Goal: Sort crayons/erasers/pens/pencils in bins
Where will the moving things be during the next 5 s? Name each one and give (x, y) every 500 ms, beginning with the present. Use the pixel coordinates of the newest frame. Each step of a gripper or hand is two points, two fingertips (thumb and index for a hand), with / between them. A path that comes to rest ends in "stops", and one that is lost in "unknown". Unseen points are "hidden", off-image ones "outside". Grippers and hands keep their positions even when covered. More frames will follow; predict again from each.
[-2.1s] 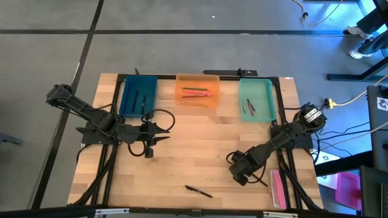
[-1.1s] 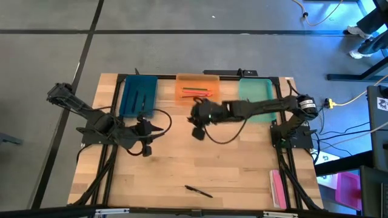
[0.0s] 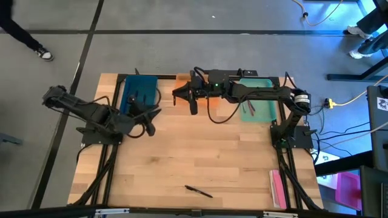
dark pen: (175, 97) (175, 97) (175, 97) (175, 97) (175, 97) hidden hidden hidden hidden (135, 99) hidden
passerby's hand: outside outside outside (150, 10)/(146, 16) (194, 4)/(190, 8) (245, 4)/(240, 7) (322, 13)/(317, 17) (327, 5)/(322, 8) (339, 5)/(342, 9) (346, 10)/(352, 13) (350, 13)/(356, 17)
robot's left gripper: (159, 107)/(161, 110) (169, 99)/(171, 102) (174, 97)/(176, 100) (176, 98)/(177, 99) (176, 97)/(177, 98) (160, 92)/(161, 93) (140, 93)/(141, 93) (140, 99)/(141, 99) (141, 101)/(142, 101) (140, 101)/(144, 102) (151, 95)/(154, 97)
robot's right gripper: (173, 94)/(173, 92) (173, 94)/(173, 92) (172, 93)/(173, 91) (172, 93)/(173, 91) (173, 94)/(173, 90) (184, 92)/(185, 85) (187, 96)/(188, 89) (188, 97)/(188, 90) (188, 97)/(188, 90) (188, 97)/(188, 90) (207, 117)/(207, 110)

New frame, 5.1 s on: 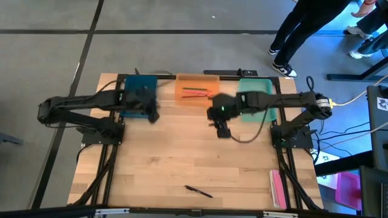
black pen: (199, 191) (199, 191) (199, 191) (199, 191) (199, 191) (198, 192) (197, 192) (197, 191) (197, 188) (198, 184) (191, 158)
passerby's hand: (351, 13)/(357, 18) (348, 8)/(353, 10) (345, 3)/(350, 4) (346, 1)/(350, 2) outside outside (346, 5)/(350, 7) (346, 5)/(350, 5) outside outside outside
robot's left gripper: (157, 101)/(159, 104) (167, 149)/(166, 153) (179, 167)/(178, 171) (184, 180)/(183, 184) (191, 186)/(189, 190) (192, 186)/(191, 190) (190, 184)/(188, 188) (189, 184)/(188, 188) (188, 186)/(188, 186) (190, 186)/(190, 186) (190, 166)/(190, 166)
robot's right gripper: (209, 125)/(208, 118) (212, 148)/(212, 141) (215, 152)/(215, 145) (220, 149)/(220, 142) (220, 149)/(220, 142) (221, 149)/(220, 142) (221, 149)/(220, 142) (221, 149)/(220, 142) (221, 149)/(220, 142) (221, 149)/(220, 142) (228, 145)/(227, 138)

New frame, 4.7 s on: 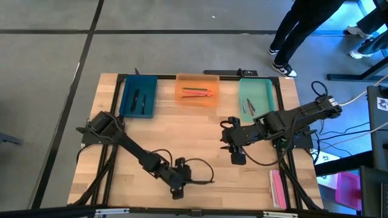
black pen: (199, 182) (186, 142) hidden hidden (139, 101) stops
robot's left gripper: (191, 183)/(191, 183) (183, 148)/(183, 148) (144, 106)/(144, 106) (142, 102)/(142, 102) (138, 103)/(138, 103) (137, 101)/(139, 102) (143, 102)/(143, 102) (159, 95)/(159, 95) (158, 99)/(158, 99) (152, 101)/(152, 101) (150, 104)/(150, 104)
robot's right gripper: (221, 149)/(221, 142) (231, 141)/(230, 134) (229, 128)/(230, 121) (229, 120)/(231, 113) (229, 118)/(232, 111) (229, 117)/(232, 110) (239, 105)/(239, 105) (243, 110)/(243, 110) (254, 110)/(254, 110) (261, 109)/(261, 109) (259, 110)/(259, 110)

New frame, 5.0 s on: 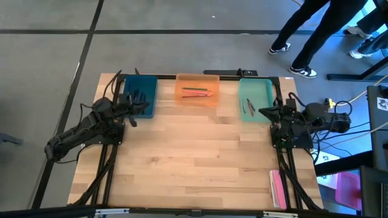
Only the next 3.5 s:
robot's right gripper: (259, 110)/(259, 110) (248, 116)/(248, 116) (243, 120)/(243, 120) stops

